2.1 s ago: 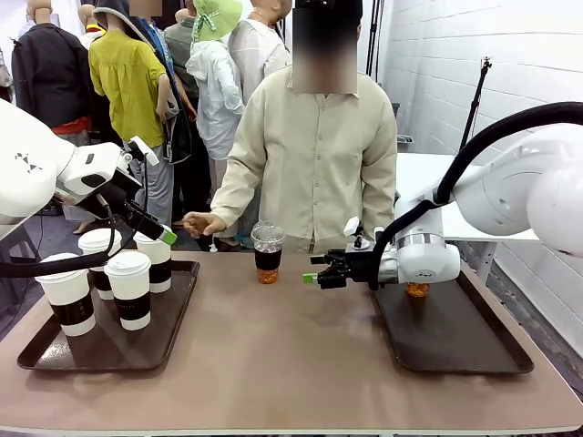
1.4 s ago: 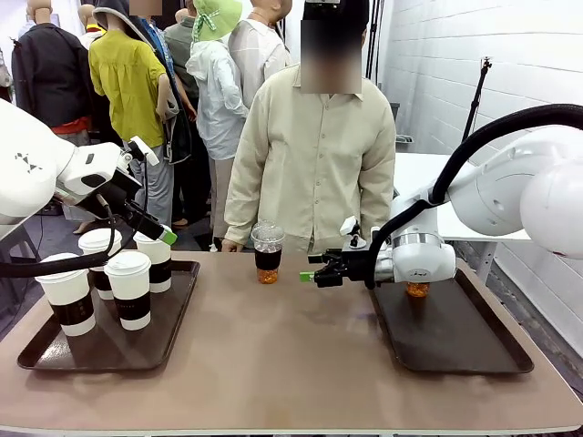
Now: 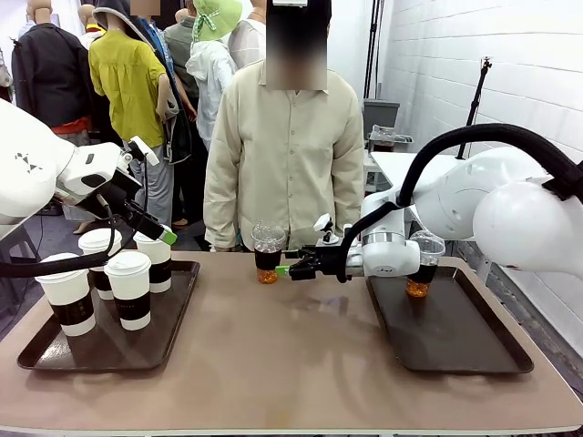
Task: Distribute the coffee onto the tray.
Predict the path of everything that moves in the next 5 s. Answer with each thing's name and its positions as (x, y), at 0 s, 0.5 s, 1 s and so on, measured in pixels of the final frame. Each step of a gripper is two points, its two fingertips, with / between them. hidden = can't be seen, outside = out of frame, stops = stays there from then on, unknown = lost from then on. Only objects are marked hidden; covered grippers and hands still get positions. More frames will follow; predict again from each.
clear iced coffee cup with black sleeve: (268, 252) (268, 252) (268, 252) (268, 252) (268, 252) (267, 252) (266, 252) (264, 253) (262, 252) (280, 252) (310, 254)
robot's right gripper: (287, 256)/(278, 269) (285, 251)/(275, 263) (288, 249)/(276, 261) (285, 249)/(273, 261) (278, 249)/(266, 260) (274, 250)/(262, 260) (271, 251)/(261, 260) (269, 251)/(259, 260) (266, 251)/(258, 259) (271, 241)/(264, 248) (302, 248)/(298, 257)

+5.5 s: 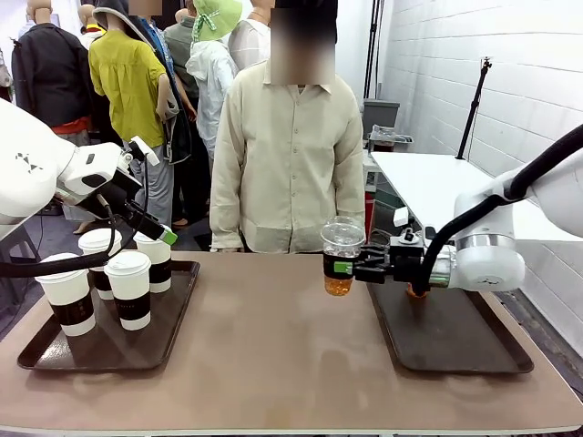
clear iced coffee cup with black sleeve: (341, 256) (349, 258) (363, 265) (397, 278) (418, 287) (419, 298) (418, 303) stops
robot's right gripper: (340, 255)/(337, 266) (346, 258)/(342, 268) (355, 265)/(352, 275) (395, 276)/(394, 287) (415, 287)/(414, 299) (414, 299)/(414, 313) (412, 305)/(413, 320) (413, 305)/(413, 320) (418, 303)/(419, 323) (425, 307)/(426, 325) (442, 313)/(440, 330)

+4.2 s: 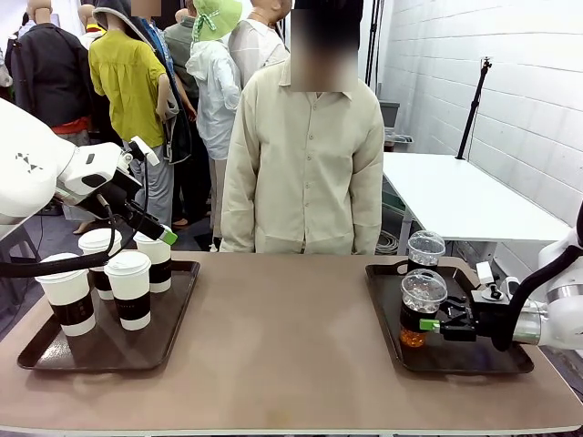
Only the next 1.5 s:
robot's right gripper: (420, 304)/(421, 323) (432, 310)/(431, 328) (444, 313)/(442, 330) (443, 313)/(441, 330)

